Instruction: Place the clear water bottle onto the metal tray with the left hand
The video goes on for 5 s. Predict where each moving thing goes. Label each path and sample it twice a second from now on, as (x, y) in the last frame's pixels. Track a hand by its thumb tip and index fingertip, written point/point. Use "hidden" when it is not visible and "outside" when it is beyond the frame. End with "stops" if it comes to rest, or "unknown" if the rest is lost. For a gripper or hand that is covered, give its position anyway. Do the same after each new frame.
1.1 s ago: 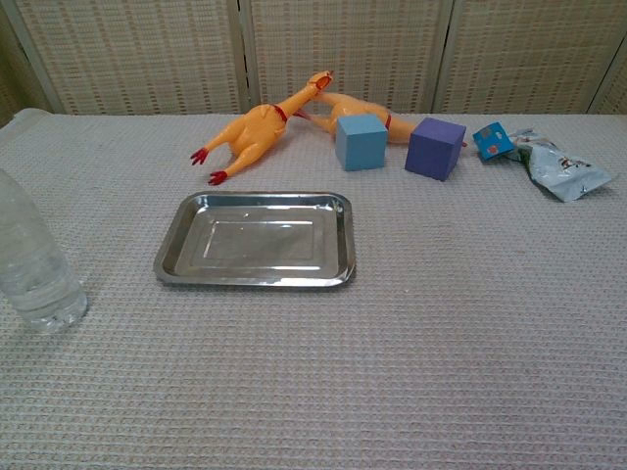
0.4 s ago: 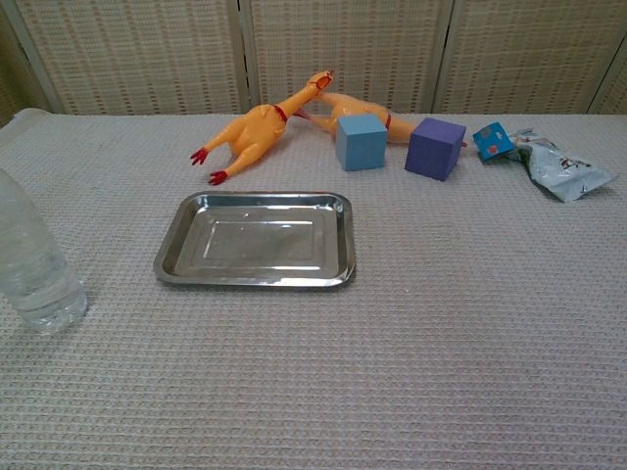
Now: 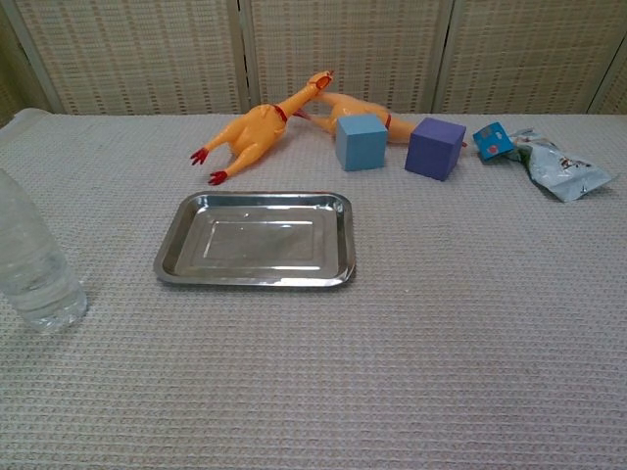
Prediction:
clear water bottle: (21, 245) (21, 245) (21, 245) (23, 243) (32, 235) (27, 236) (19, 231) (10, 221) hidden (42, 190) (9, 127)
left robot hand: outside outside outside (20, 284)/(17, 203) (44, 286)/(39, 205) (49, 277)/(45, 203) (44, 264)/(46, 204) (34, 247)/(44, 204) outside (74, 228)/(88, 181) (29, 147)/(40, 96)

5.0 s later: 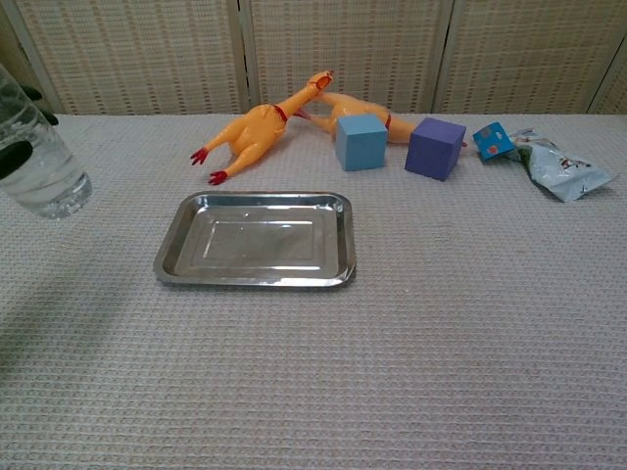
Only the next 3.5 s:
clear water bottle: (9, 127) (36, 168) (24, 119) (85, 159) (160, 139) (214, 164) (224, 181) (219, 182)
left robot hand: (29, 147)/(40, 96) (69, 206)/(88, 153) (49, 144)/(71, 87) (118, 205)/(134, 153) (188, 182)/(196, 130) (235, 202)/(235, 151) (245, 216)/(236, 155) (236, 231)/(224, 163)

